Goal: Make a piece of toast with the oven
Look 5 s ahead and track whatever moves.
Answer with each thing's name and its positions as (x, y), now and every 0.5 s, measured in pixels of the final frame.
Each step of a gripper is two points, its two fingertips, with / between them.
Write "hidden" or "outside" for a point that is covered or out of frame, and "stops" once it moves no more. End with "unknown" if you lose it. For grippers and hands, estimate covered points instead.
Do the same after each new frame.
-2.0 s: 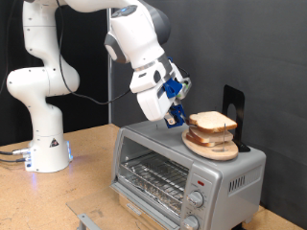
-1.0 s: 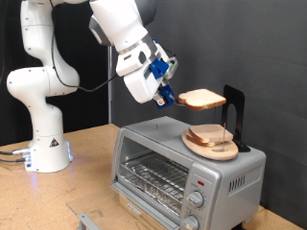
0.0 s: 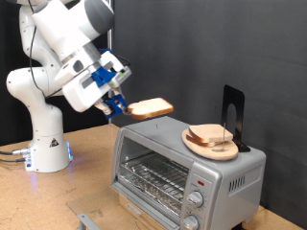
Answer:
white bread slice: (151, 108) (136, 115) (122, 133) (111, 154) (115, 168) (119, 169) (132, 171) (148, 171) (162, 167) (163, 169) (168, 171)
spatula with blue grip block: (119, 105) (106, 112) (92, 125) (81, 144) (83, 157) (87, 159) (100, 161) (118, 161) (131, 159) (130, 159) (127, 160)
gripper: (111, 112)/(120, 103) (97, 118)/(107, 108) (85, 131)/(95, 122) (73, 150)/(85, 140) (77, 165)/(86, 154) (79, 166)/(87, 156) (94, 167)/(100, 157) (112, 169)/(115, 160) (132, 160)/(134, 152) (126, 163)/(127, 155) (124, 164)/(125, 157)

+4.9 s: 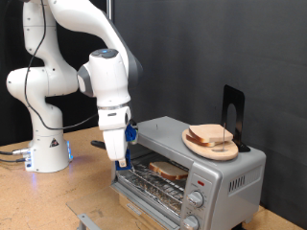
spatula with blue grip block: (129, 160) (120, 160) (111, 159) (104, 157) (102, 142) (102, 122) (114, 115) (141, 104) (160, 105) (165, 114) (166, 119)
gripper: (124, 164)/(125, 157) (123, 164)/(124, 156) (103, 167)/(105, 158) (97, 165)/(103, 155) (98, 150)/(103, 141) (94, 126)/(100, 118) (108, 118)/(111, 110) (136, 107)/(137, 99) (157, 108)/(156, 102) (162, 118)/(161, 112) (163, 123)/(162, 115)

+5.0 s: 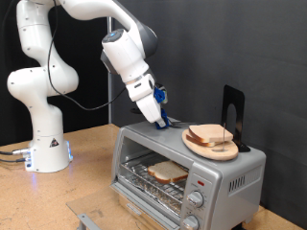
gripper: (163, 123)/(162, 115) (165, 124)/(164, 112) (161, 108)/(160, 97) (150, 112)/(151, 99) (121, 120)/(124, 103) (97, 117)/(99, 99) (94, 113)/(97, 92) (80, 125)/(89, 97) (57, 138)/(67, 109) (55, 138)/(64, 109) (41, 168)/(59, 142)

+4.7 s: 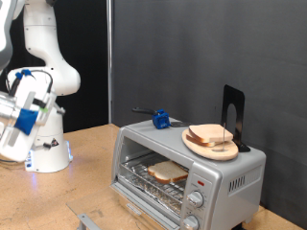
glass oven door with grey handle: (120, 217) (120, 217) (120, 217) (120, 217) (120, 216) (121, 209) (128, 195) (141, 183) (149, 175) stops
gripper: (51, 145)/(63, 117) (38, 181)/(55, 154) (35, 209)/(52, 181) (56, 217)/(70, 190) (77, 215)/(90, 188) (85, 194)/(94, 167) (90, 169)/(95, 141) (117, 156)/(122, 129) (129, 150)/(133, 123) (118, 141)/(122, 113) (112, 141)/(117, 114)

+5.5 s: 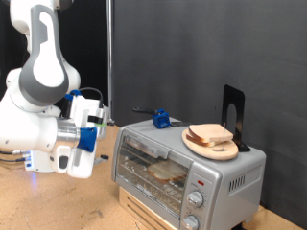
gripper: (107, 156)/(112, 127) (109, 162)/(114, 132) (101, 177)/(108, 145) (108, 203)/(117, 168) (113, 210)/(122, 175) outside/(136, 206) outside outside outside/(173, 225) outside/(186, 212) outside/(190, 212)

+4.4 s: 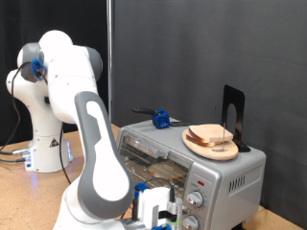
gripper: outside/(184, 214) outside/(190, 212) outside/(191, 211) outside/(188, 207) (183, 221)/(183, 205) (180, 216)/(180, 215) (180, 223)/(180, 222) outside/(183, 213) outside/(187, 206) outside/(190, 206) outside/(190, 206)

